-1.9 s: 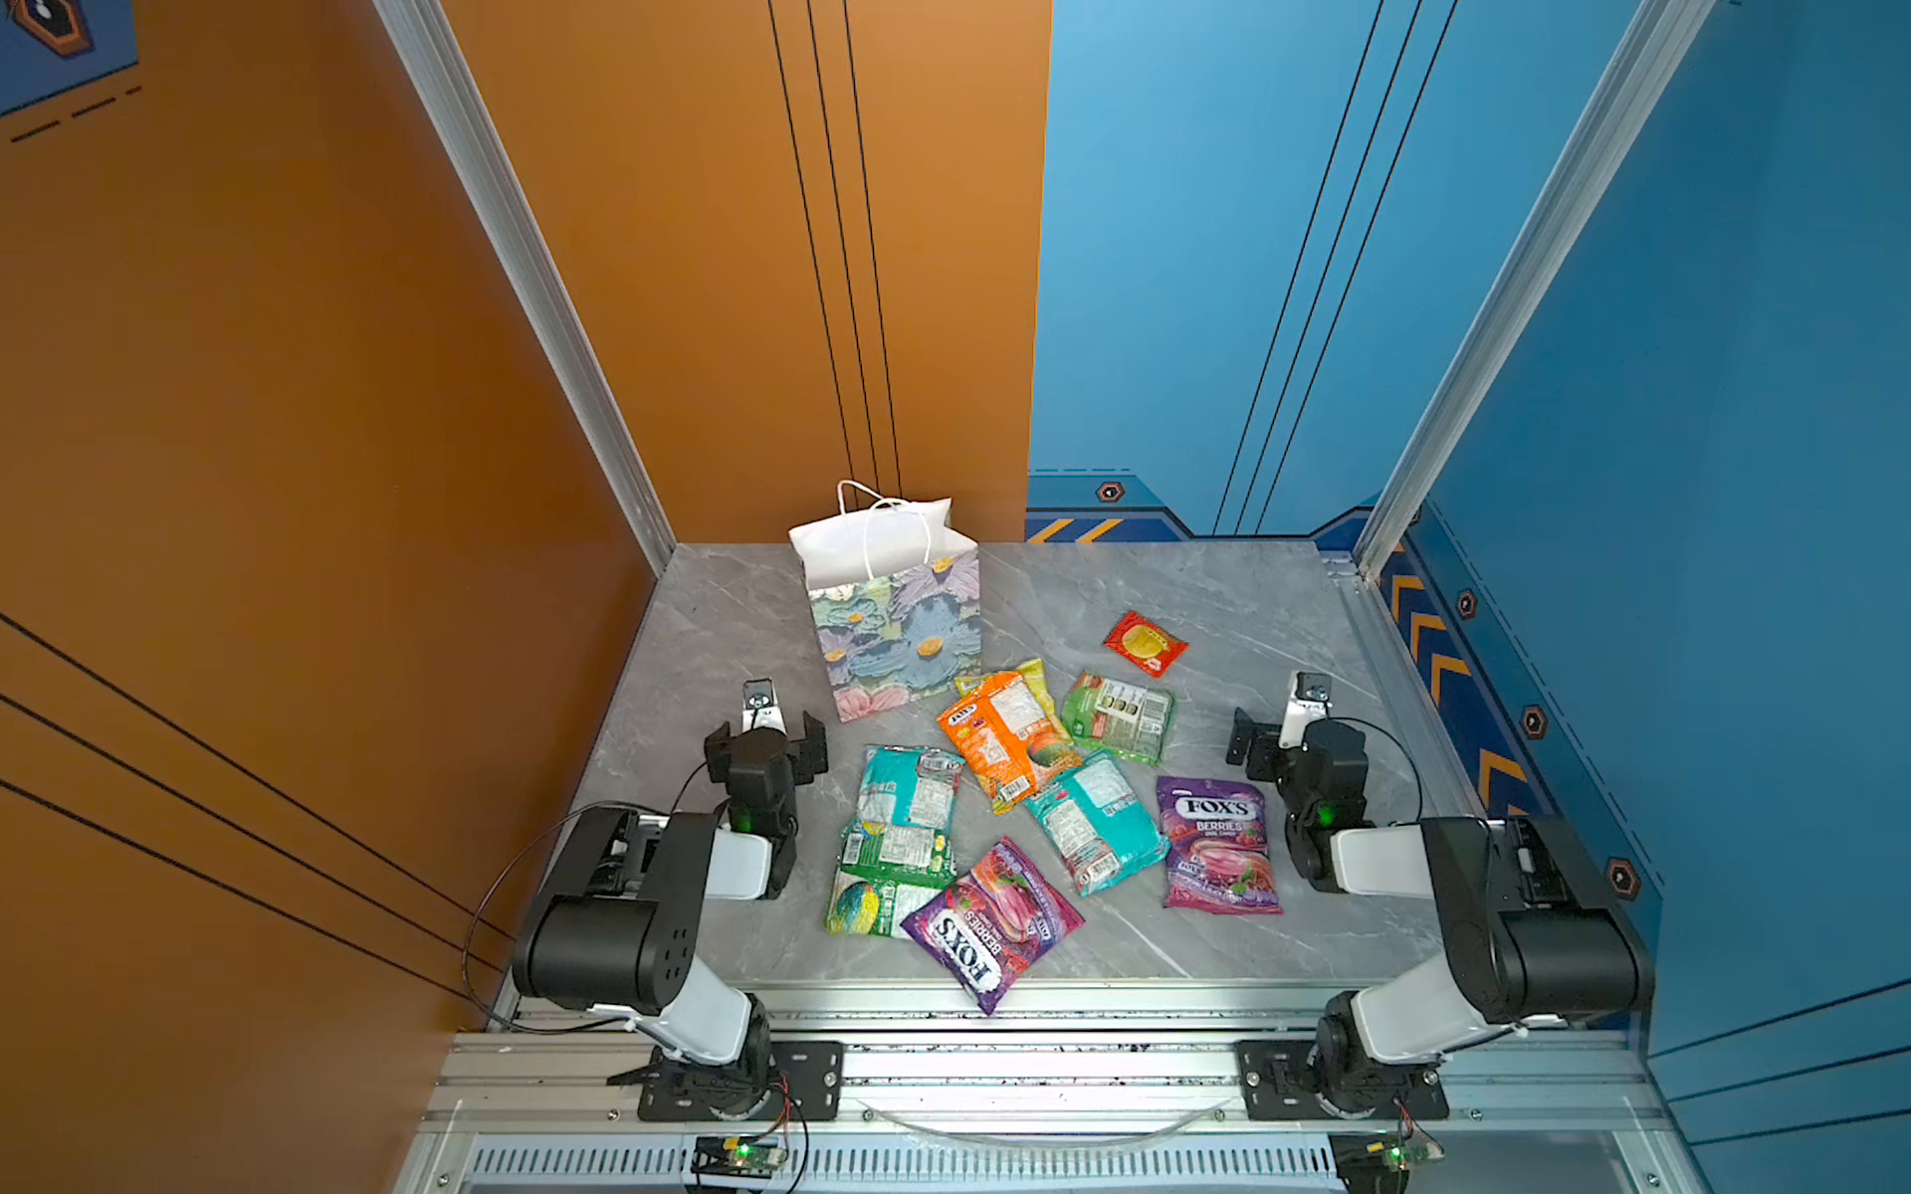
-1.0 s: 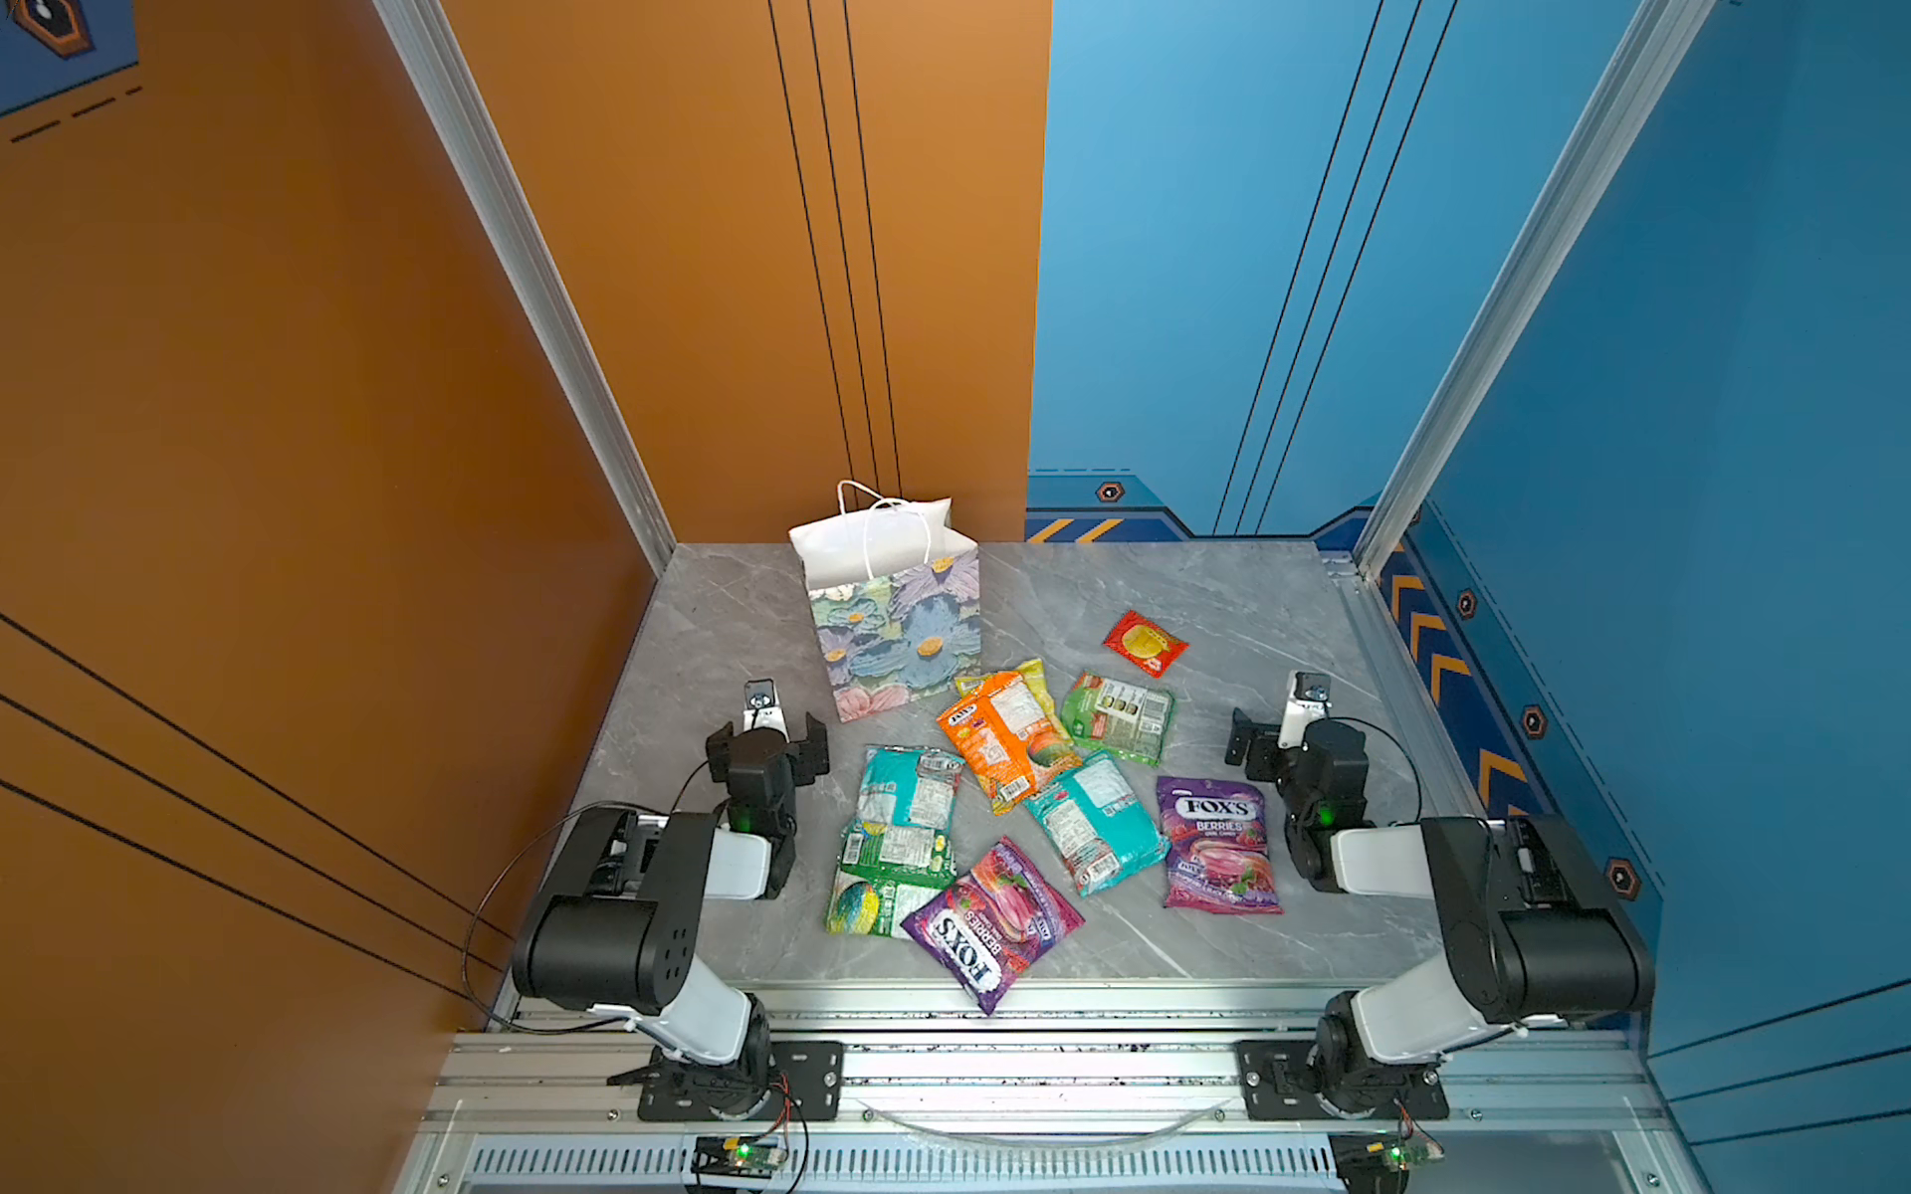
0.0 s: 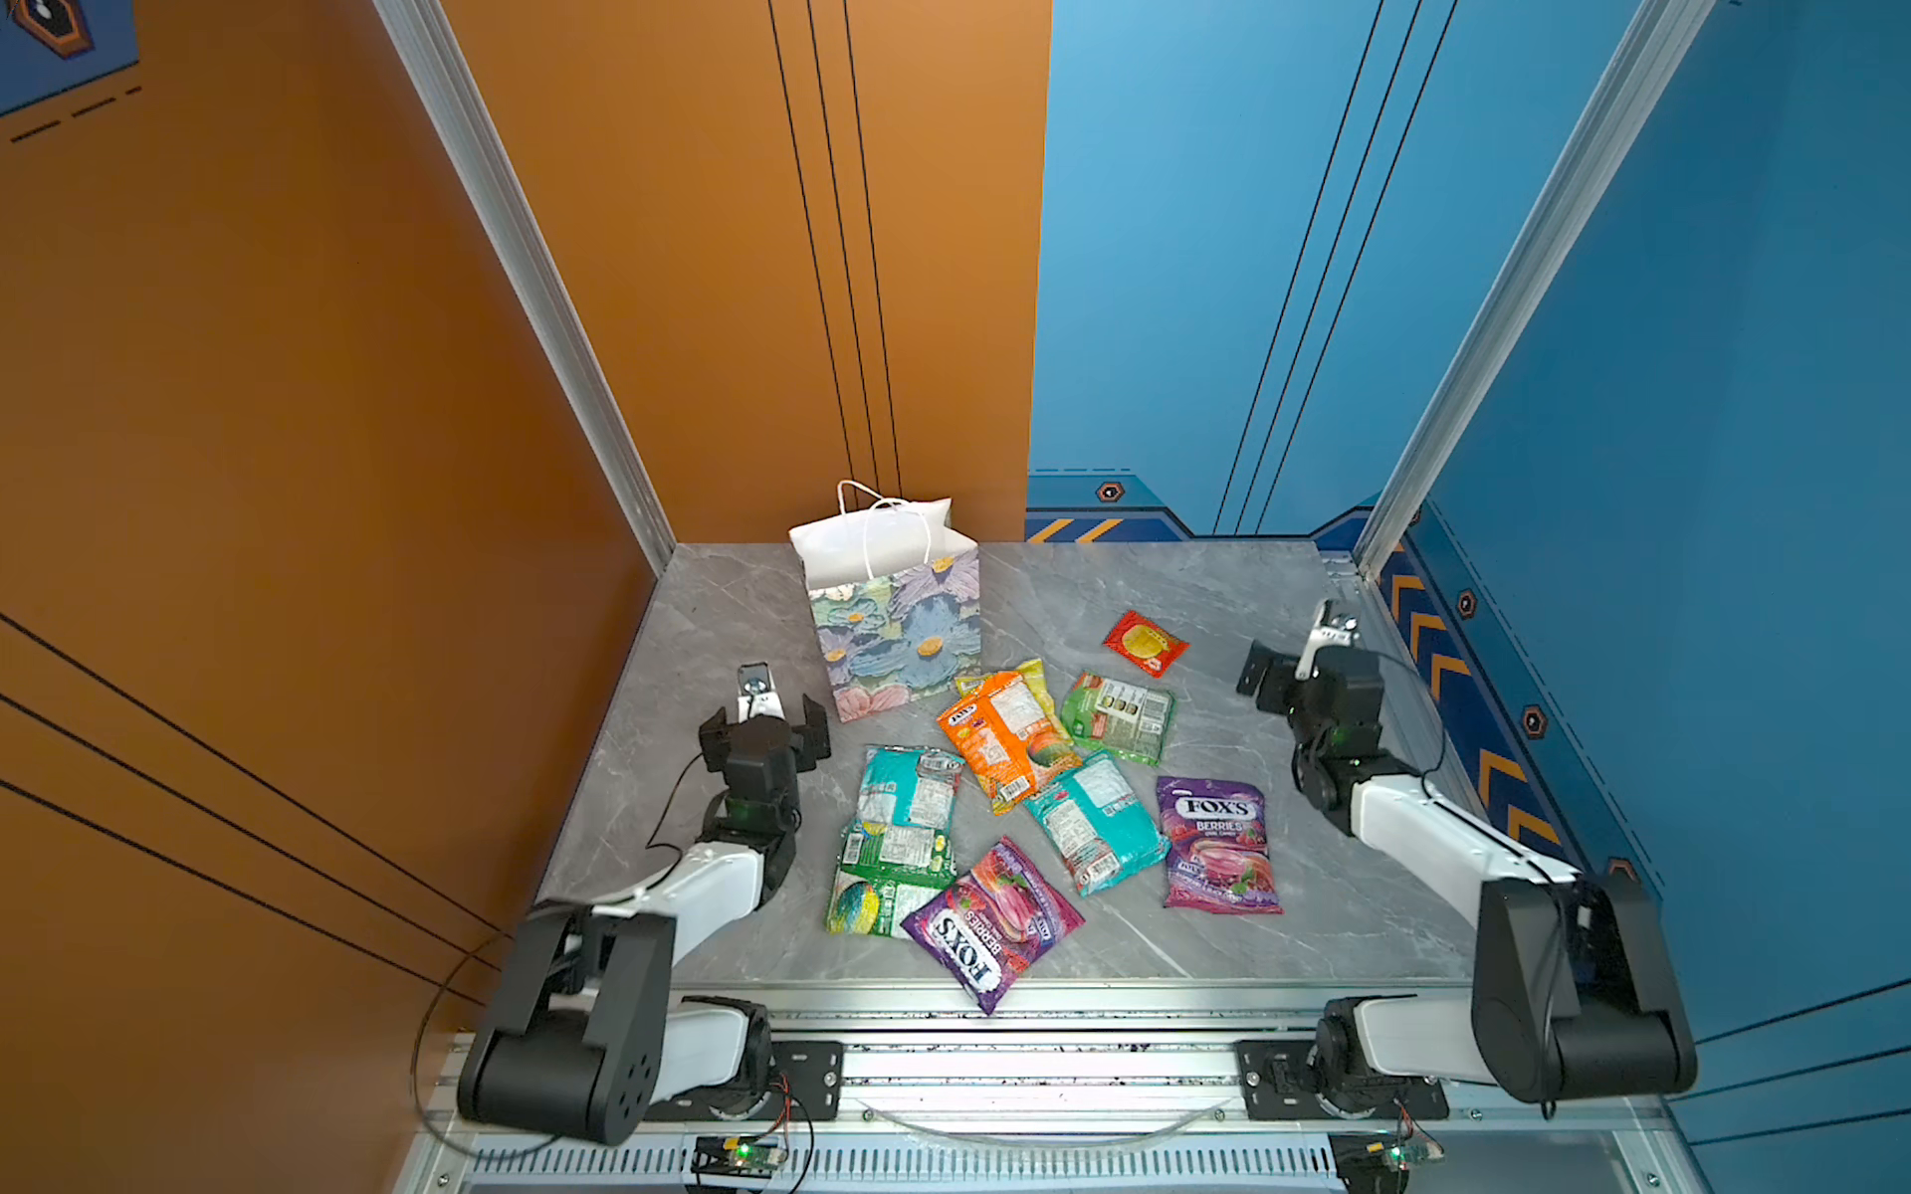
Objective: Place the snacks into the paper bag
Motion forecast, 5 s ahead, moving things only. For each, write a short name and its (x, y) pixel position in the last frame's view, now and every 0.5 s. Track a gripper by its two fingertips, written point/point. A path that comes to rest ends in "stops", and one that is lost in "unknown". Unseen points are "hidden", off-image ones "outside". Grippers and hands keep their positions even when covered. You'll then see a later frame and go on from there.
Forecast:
floral paper bag: (890, 606) (890, 606) (890, 606) (890, 606) (890, 606) (890, 606) (885, 604) (855, 639) (800, 687) stops
robot's left gripper: (726, 711)/(802, 699) (667, 683)/(740, 641) (755, 596)/(806, 567) (775, 593)/(823, 568) (782, 581)/(821, 565) (791, 572)/(818, 562) (800, 576)/(802, 575) (769, 604)/(771, 603) (736, 695)/(744, 691) (689, 723)/(754, 688) (662, 690)/(742, 657)
robot's right gripper: (1256, 646)/(1333, 662) (1262, 618)/(1318, 660) (1226, 615)/(1283, 650) (1212, 621)/(1267, 654) (1203, 624)/(1256, 657) (1199, 625)/(1251, 658) (1195, 628)/(1246, 661) (1177, 644)/(1225, 677) (1155, 631)/(1199, 663) (1132, 612)/(1175, 643) (1129, 616)/(1172, 646)

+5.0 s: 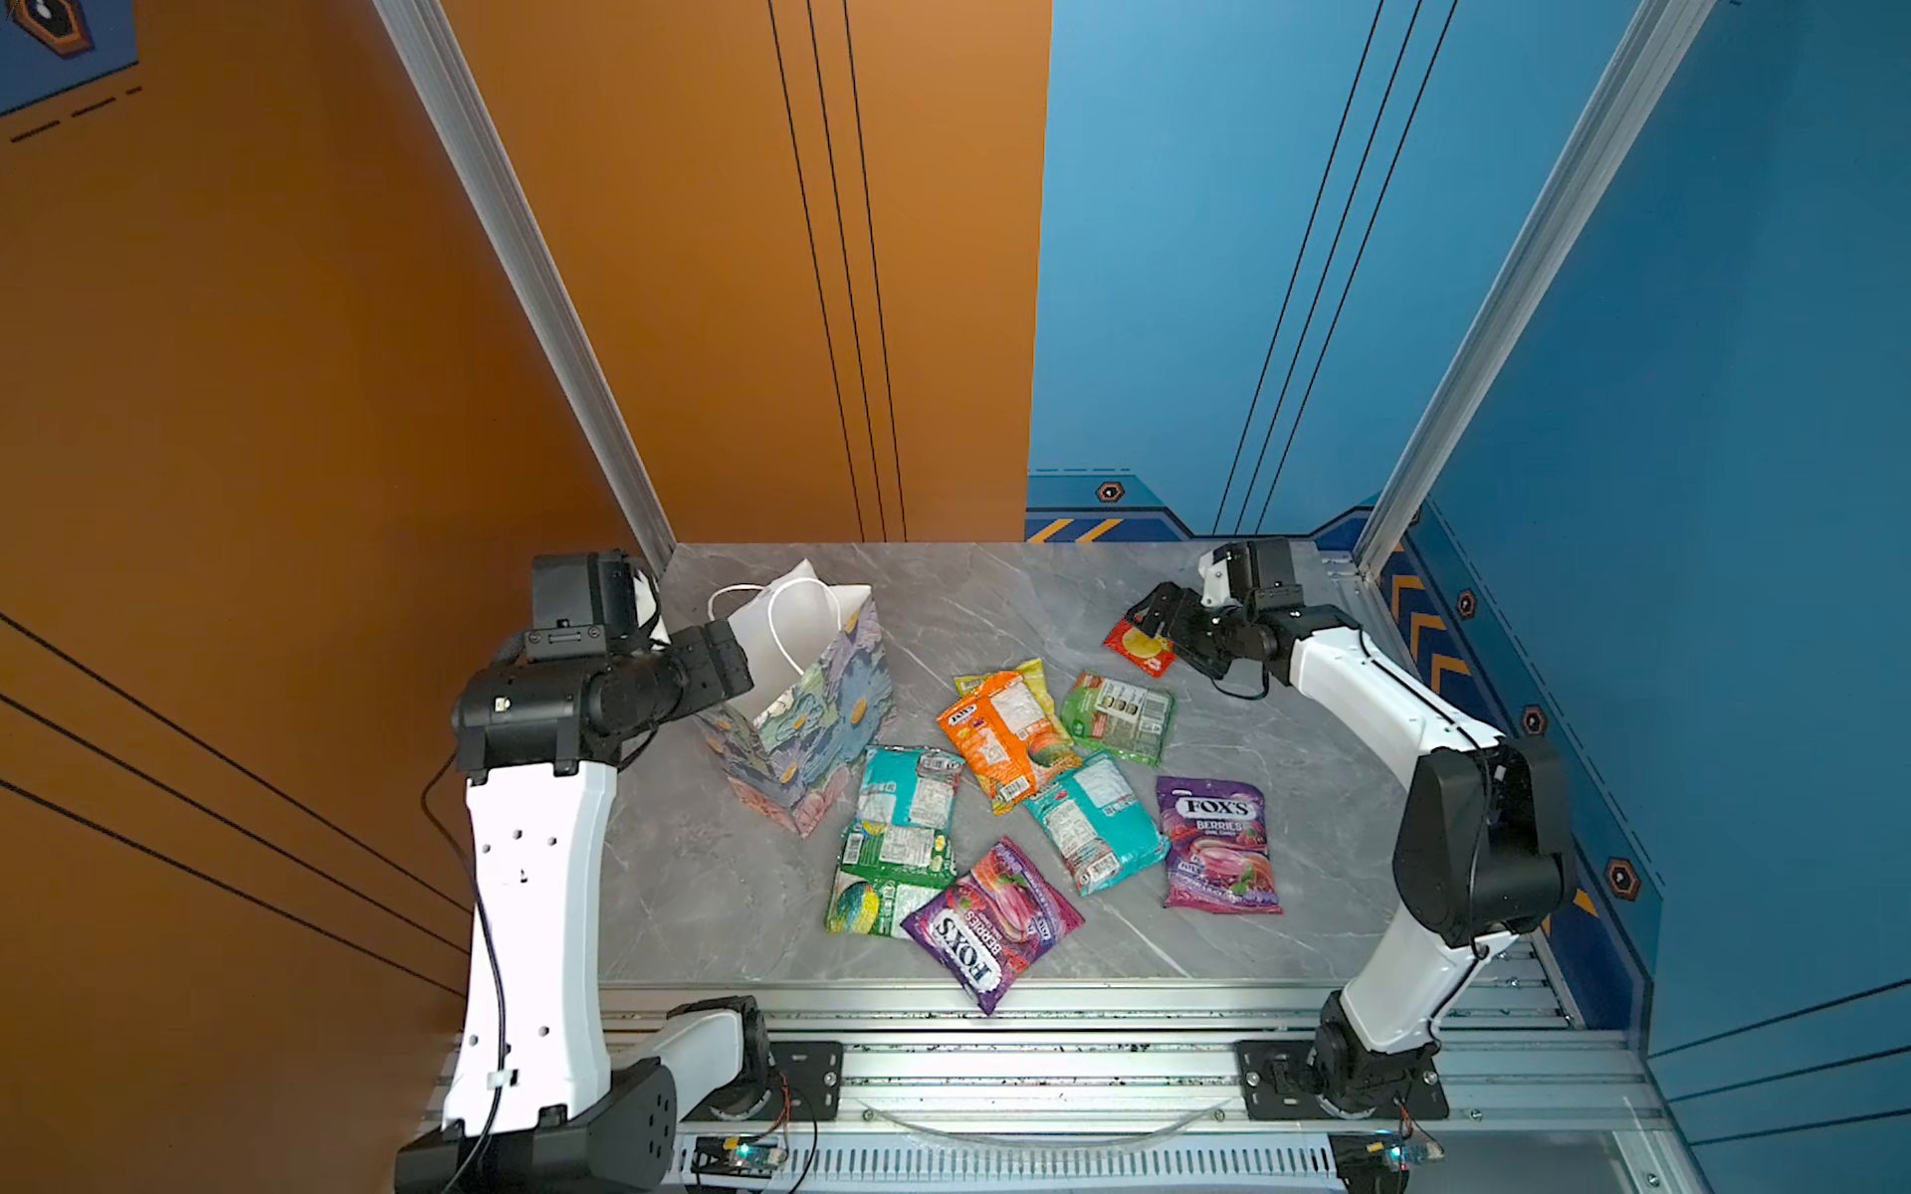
purple Fox's candy packet: (991, 922) (991, 922) (991, 922) (991, 922) (991, 922) (991, 922) (991, 922) (991, 918) (1008, 833) (981, 652) (927, 508)
robot's left gripper: (662, 690)/(742, 657) (663, 671)/(743, 651) (674, 655)/(745, 643) (690, 654)/(720, 648) (706, 663)/(709, 662) (713, 661)/(715, 660) (716, 664)/(719, 663) (721, 665)/(723, 665) (722, 664)/(724, 664) (733, 672)/(735, 671) (749, 668)/(750, 667)
robot's right gripper: (1129, 616)/(1172, 646) (1142, 607)/(1187, 637) (1139, 612)/(1179, 638) (1088, 648)/(1125, 668) (1021, 716)/(1057, 729) (976, 832)/(1018, 831) (1008, 880)/(1056, 867) (1013, 891)/(1031, 886) (1030, 813)/(1031, 813) (1009, 646)/(1010, 646) (949, 496)/(950, 497)

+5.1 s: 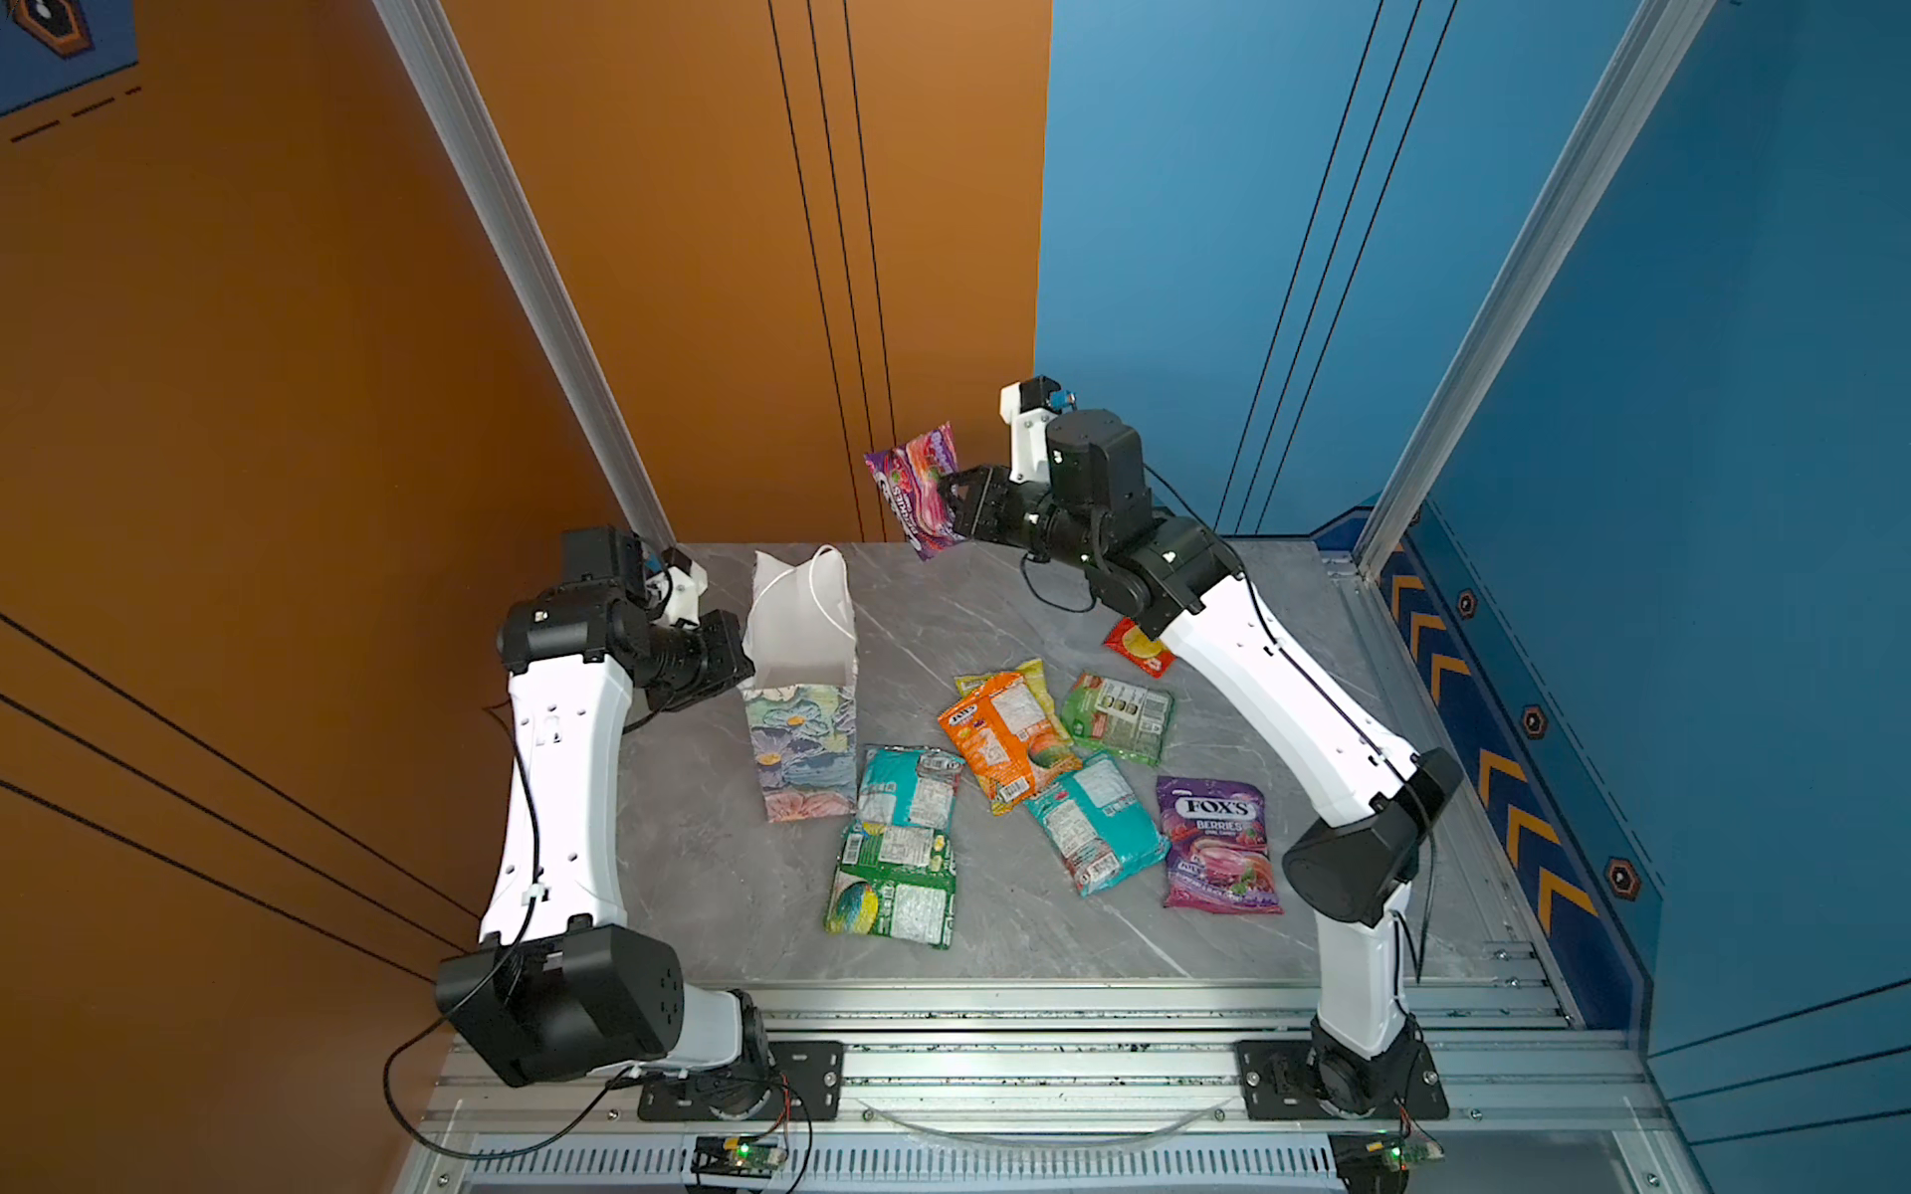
purple Fox's candy packet: (920, 490) (850, 473) (825, 474) (826, 489) (810, 471) (800, 495) (818, 522) (834, 532) (842, 587) (840, 624) (836, 654)
robot's right gripper: (941, 485)/(942, 486) (867, 468)/(868, 468) (843, 471)/(844, 471) (847, 497)/(848, 497) (837, 461)/(838, 462) (813, 478)/(815, 478) (841, 515)/(843, 516) (856, 534)/(858, 534) (854, 571)/(856, 571) (859, 599)/(860, 599) (836, 579)/(863, 588)

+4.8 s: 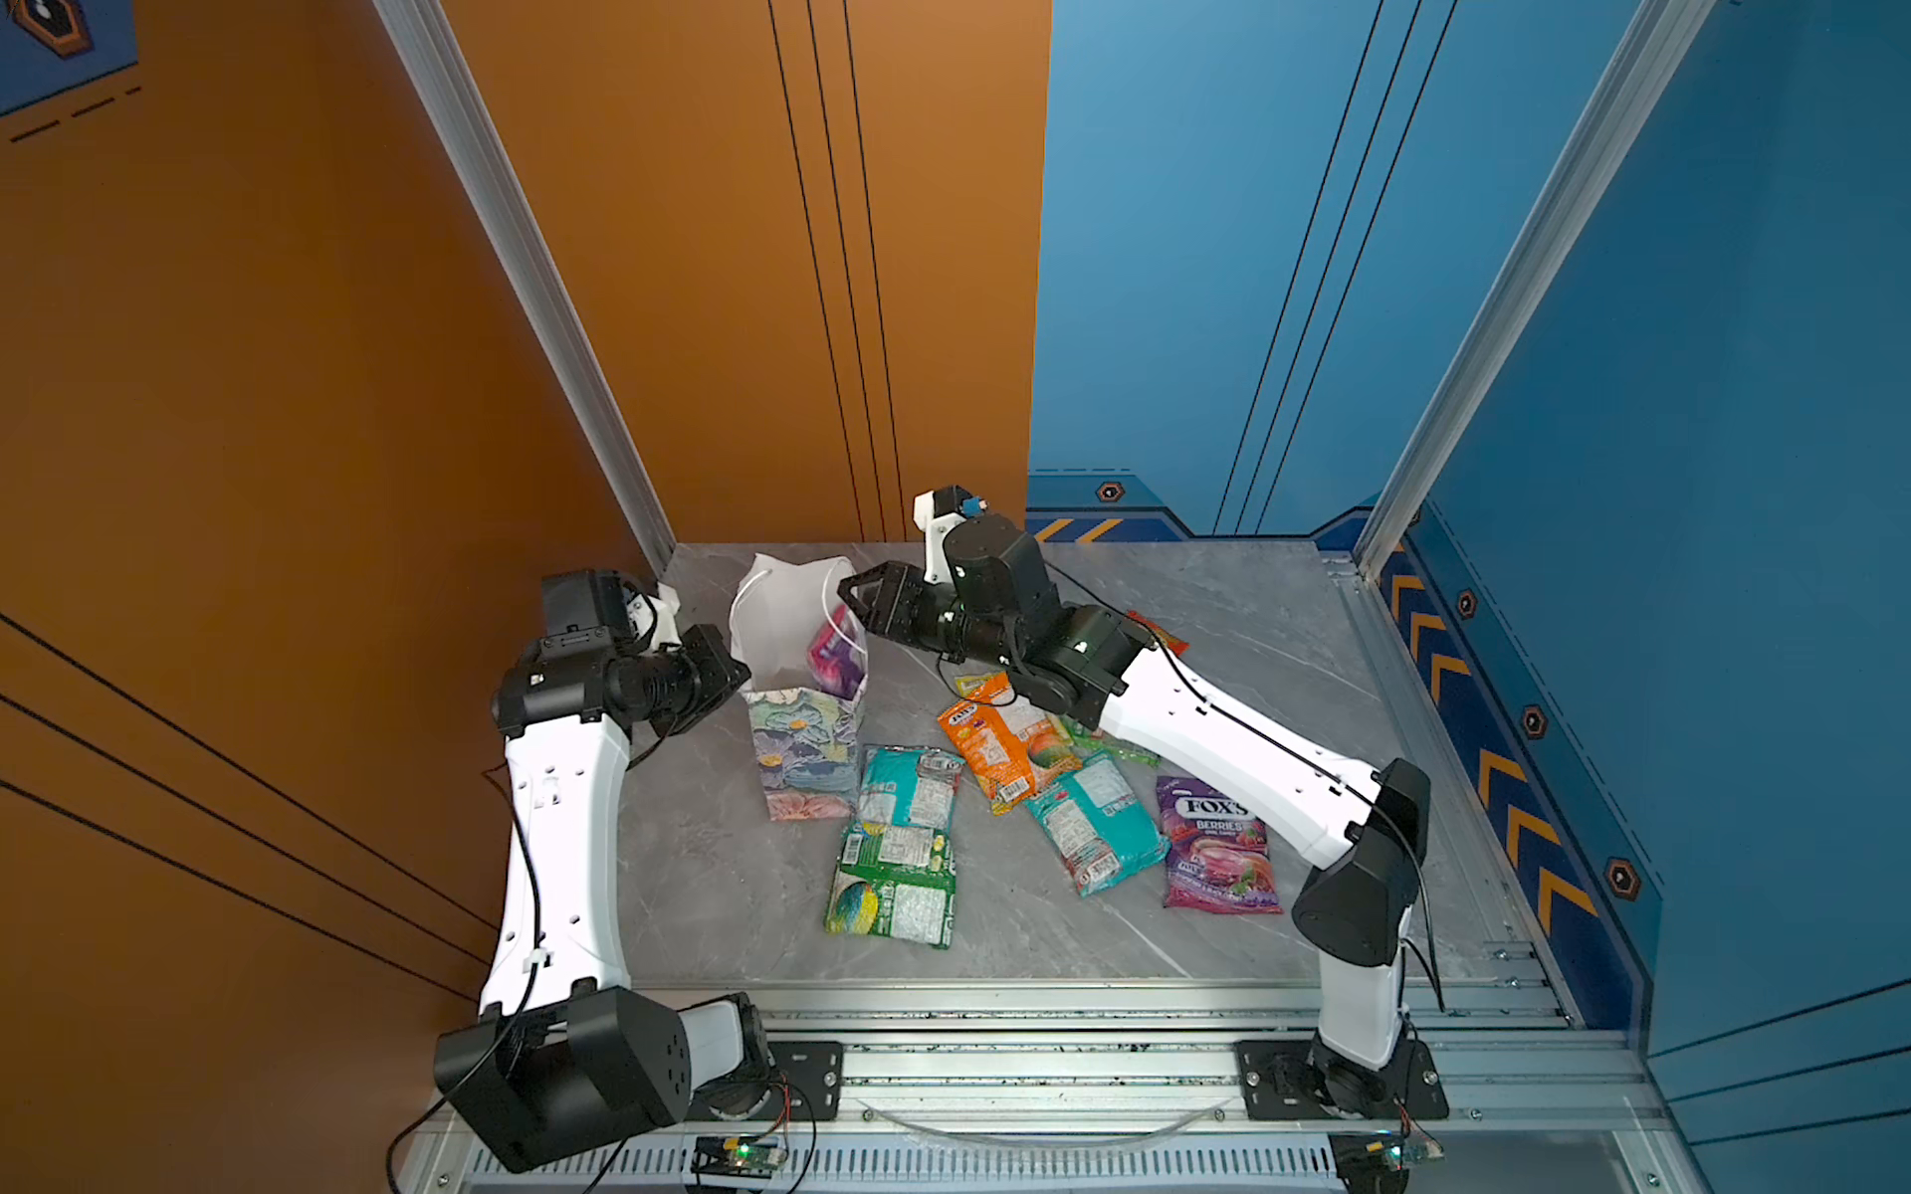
green and yellow snack packet: (893, 884) (893, 884) (893, 884) (893, 884) (893, 884) (890, 881) (914, 823) (925, 768) (942, 639) (914, 561) (854, 531)
robot's right gripper: (842, 587)/(865, 595) (882, 580)/(910, 588) (994, 725)/(1023, 732) (960, 836)/(992, 846) (939, 854)/(970, 867) (930, 861)/(937, 864) (941, 805)/(942, 806) (938, 750)/(939, 751) (960, 646)/(962, 646) (916, 532)/(917, 532) (858, 489)/(859, 489)

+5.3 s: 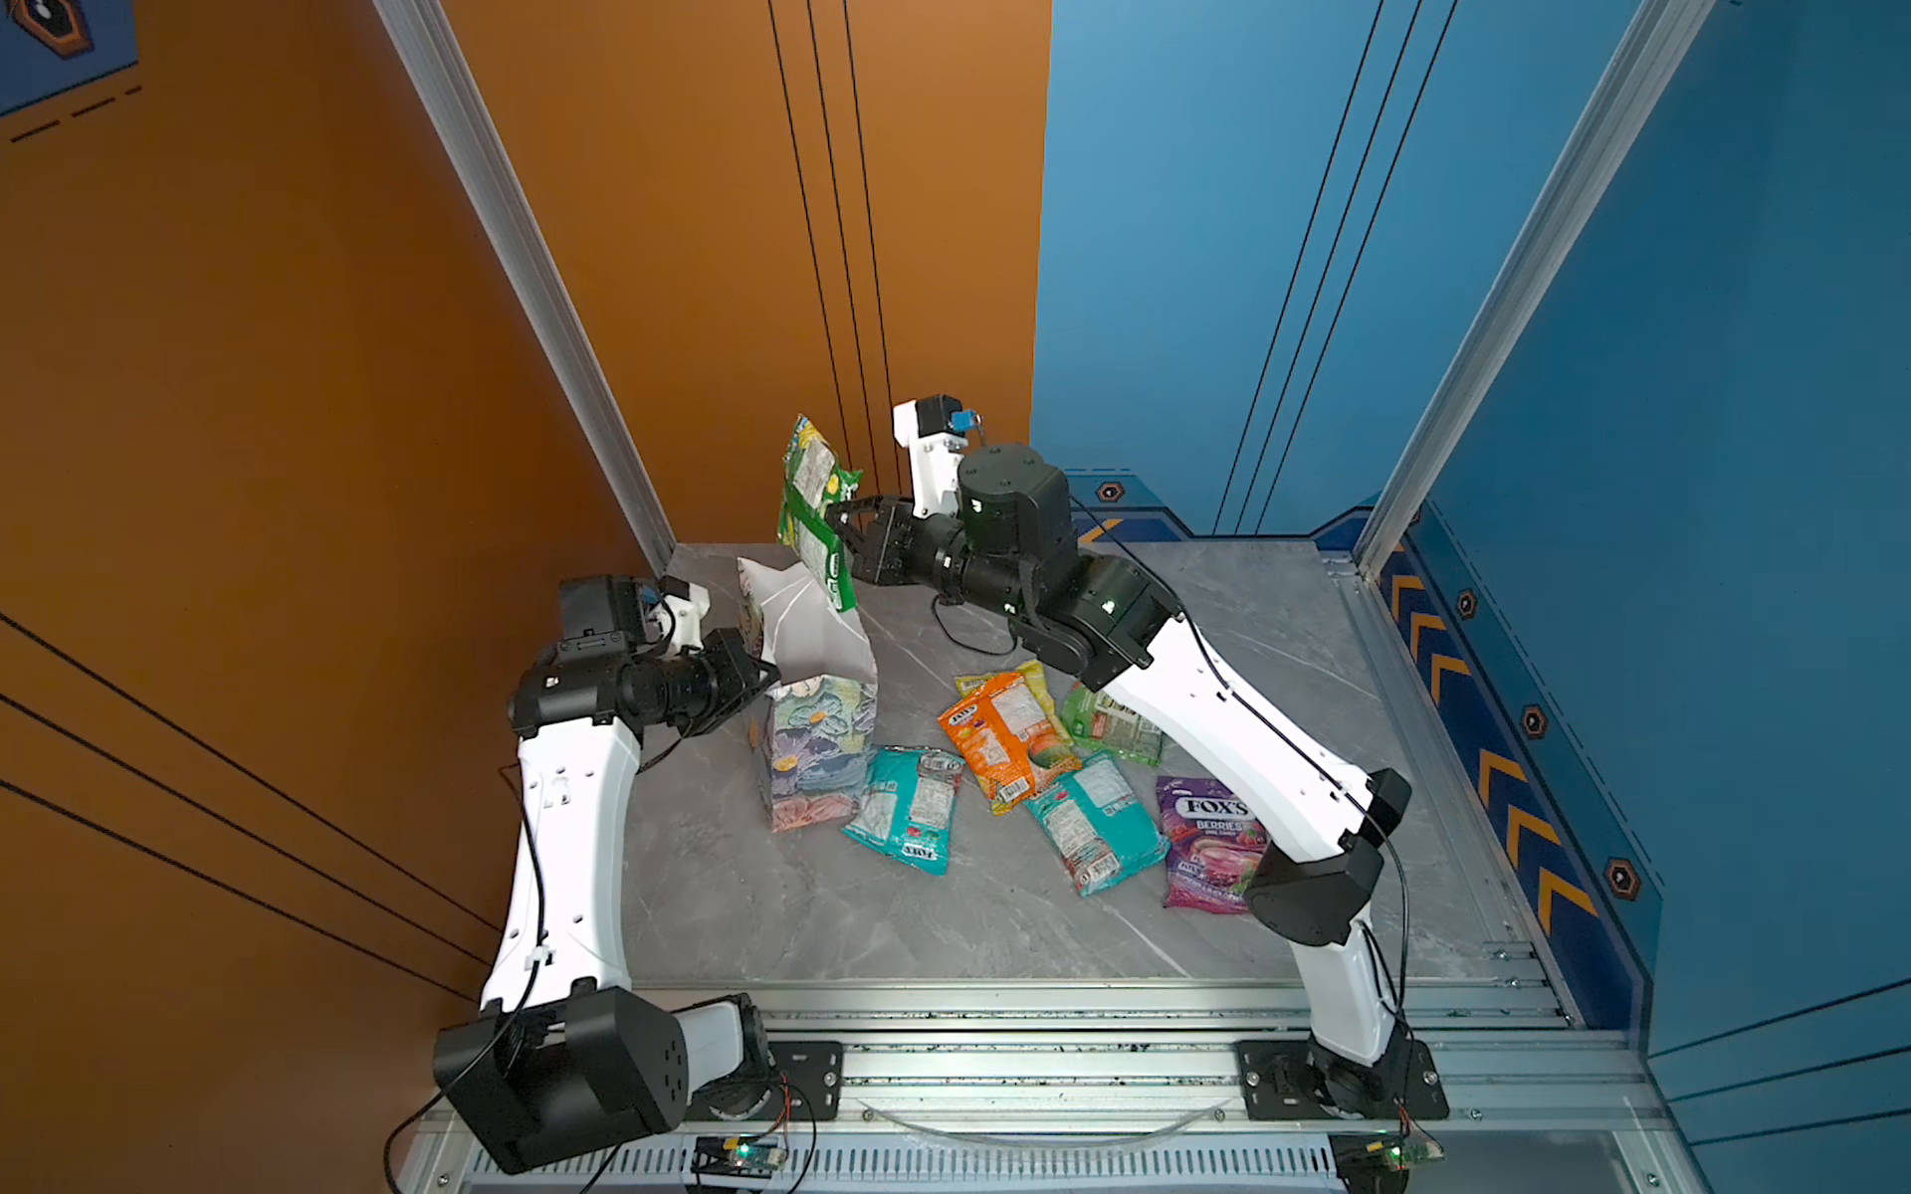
green and yellow snack packet: (818, 513) (837, 554) (841, 570) (823, 592) (802, 615) (785, 631) hidden hidden hidden hidden hidden
robot's left gripper: (777, 673)/(778, 672) (758, 677)/(759, 676) (750, 685)/(751, 684) (749, 686)/(751, 685) (745, 689)/(746, 688) stops
robot's right gripper: (830, 512)/(832, 512) (847, 567)/(849, 567) (848, 571)/(850, 571) (821, 601)/(822, 601) (807, 604)/(808, 604) (791, 629)/(795, 628) (788, 626)/(821, 617) (975, 610)/(1007, 612) (1010, 717)/(1042, 722) (958, 803)/(990, 811) (946, 798)/(977, 811)

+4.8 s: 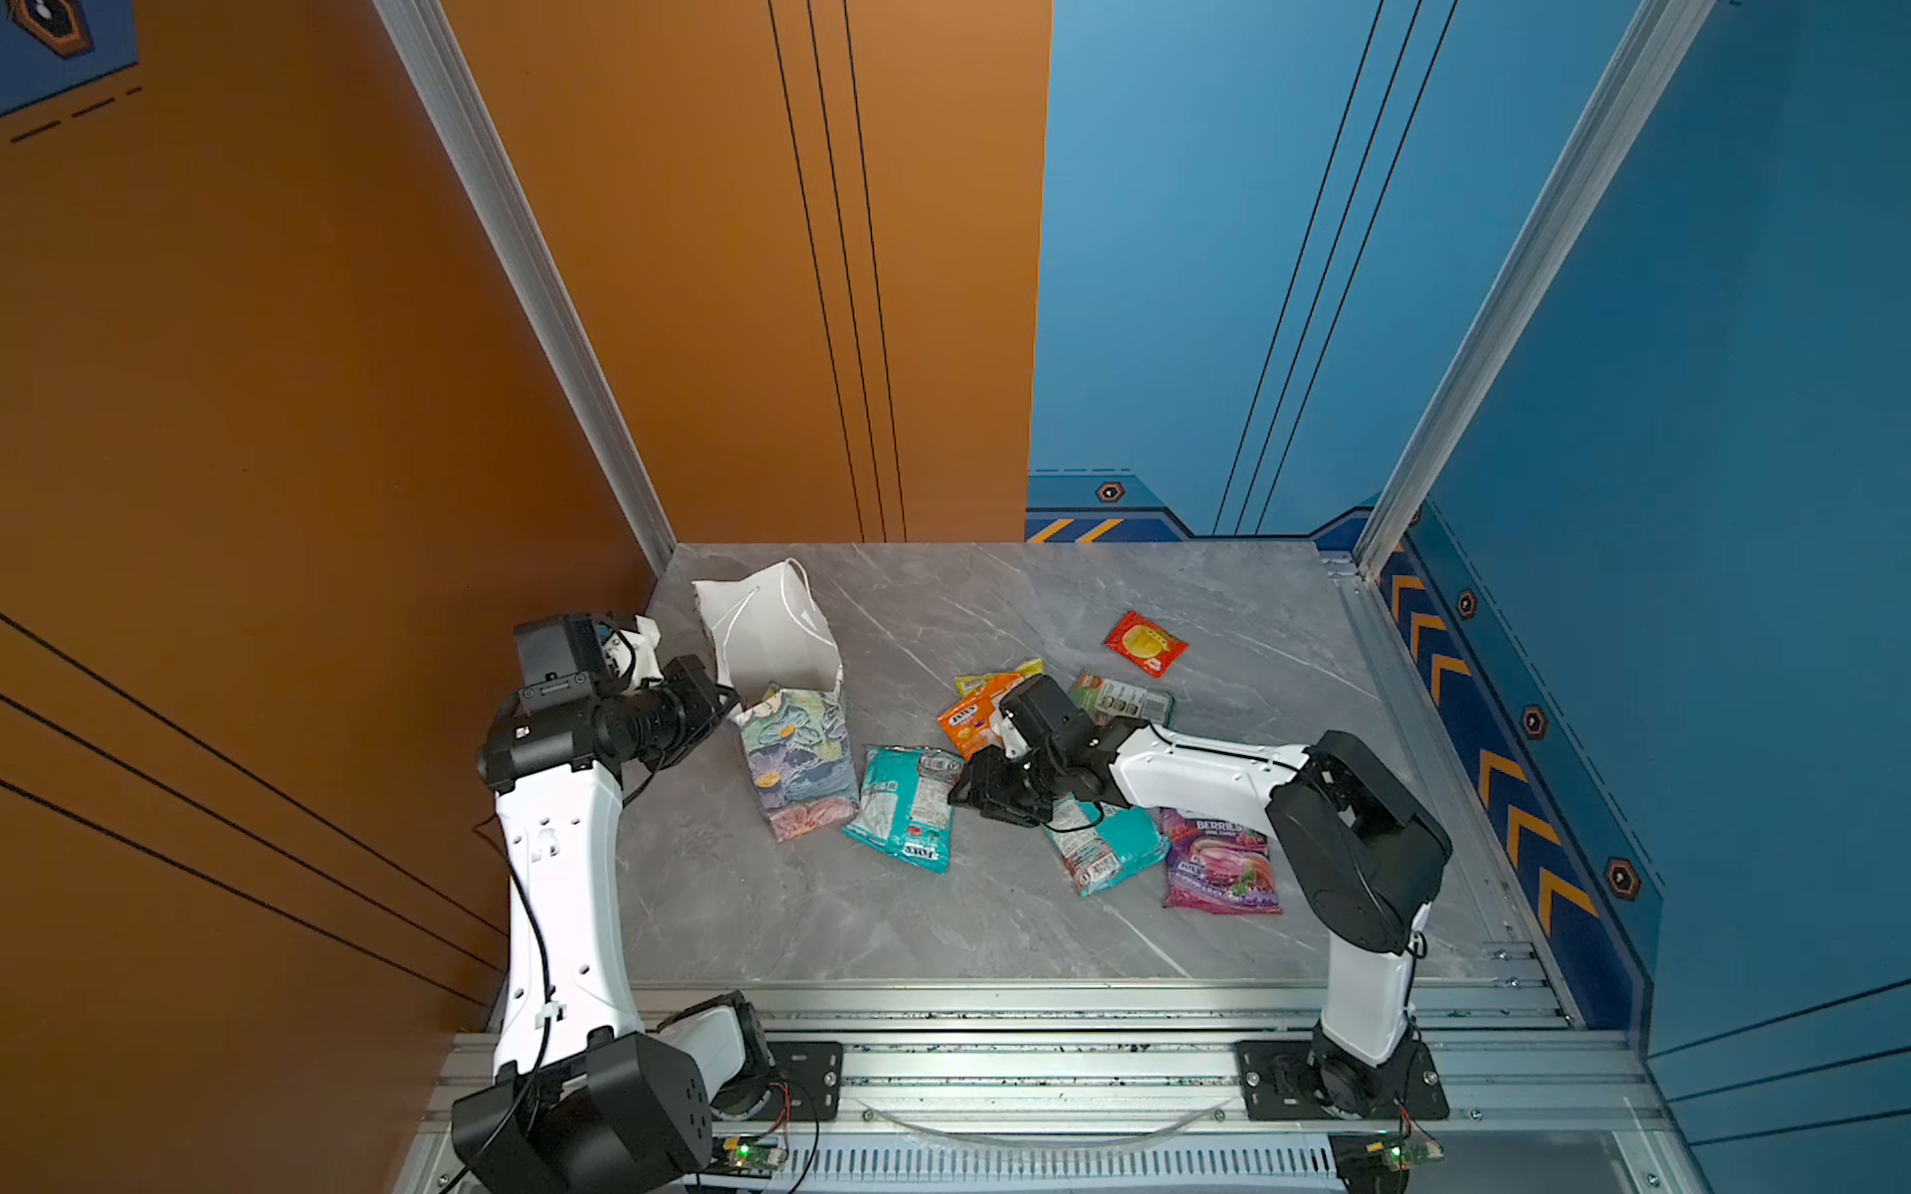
floral paper bag: (782, 693) (782, 693) (785, 693) (785, 693) (791, 693) (808, 690) (829, 687) (866, 689) (867, 702) (844, 710) (839, 710)
teal snack packet: (905, 806) (905, 806) (905, 805) (907, 791) (922, 742) (972, 698) (1043, 657) (1069, 641) (1059, 595) (966, 561) (875, 570)
robot's left gripper: (736, 696)/(737, 695) (738, 696)/(739, 694) (739, 695)/(740, 694) (742, 697)/(743, 696) (749, 697)/(750, 696) (796, 692)/(798, 691) (853, 686)/(854, 685) (912, 690)/(913, 689) (882, 714)/(884, 713) (830, 727)/(832, 726) (803, 739)/(834, 707)
robot's right gripper: (950, 800)/(981, 812) (939, 797)/(968, 812) (927, 783)/(951, 800) (938, 781)/(939, 782) (931, 711)/(932, 712) (977, 679)/(978, 680) (1046, 633)/(1047, 633) (1074, 618)/(1075, 618) (1065, 580)/(1066, 580) (963, 546)/(964, 545) (890, 547)/(891, 546)

